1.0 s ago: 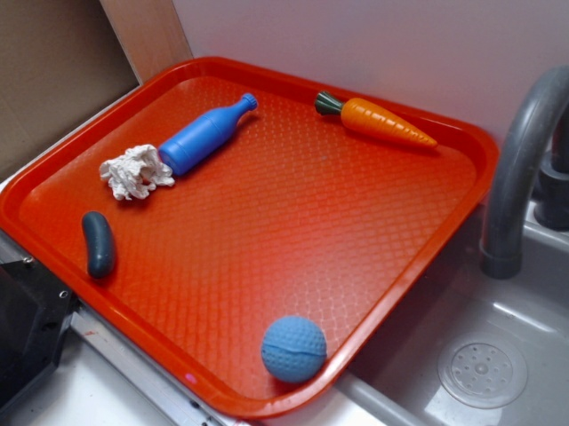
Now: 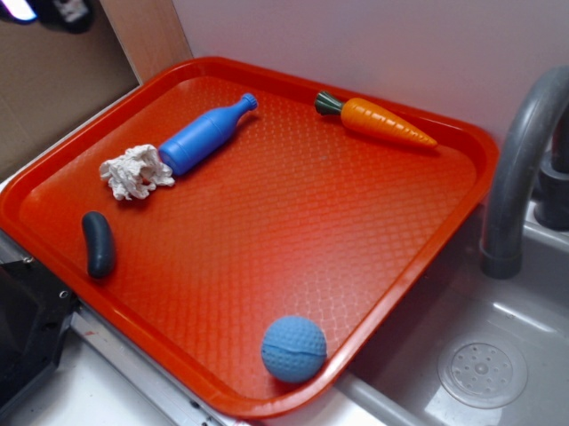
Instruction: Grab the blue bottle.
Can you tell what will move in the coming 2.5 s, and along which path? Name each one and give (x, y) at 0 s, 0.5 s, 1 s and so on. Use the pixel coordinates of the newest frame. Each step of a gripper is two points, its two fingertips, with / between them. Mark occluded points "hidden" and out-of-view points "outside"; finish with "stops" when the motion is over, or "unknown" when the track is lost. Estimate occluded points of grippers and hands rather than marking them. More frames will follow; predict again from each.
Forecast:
blue plastic bottle: (204, 137) (204, 137) (204, 137) (204, 137) (204, 137) (183, 117)
robot's right gripper: (32, 7)/(78, 12) (113, 41)/(161, 49) (162, 87)/(205, 98) (172, 120)/(213, 136) (183, 144)/(218, 159) (159, 114)/(192, 130)

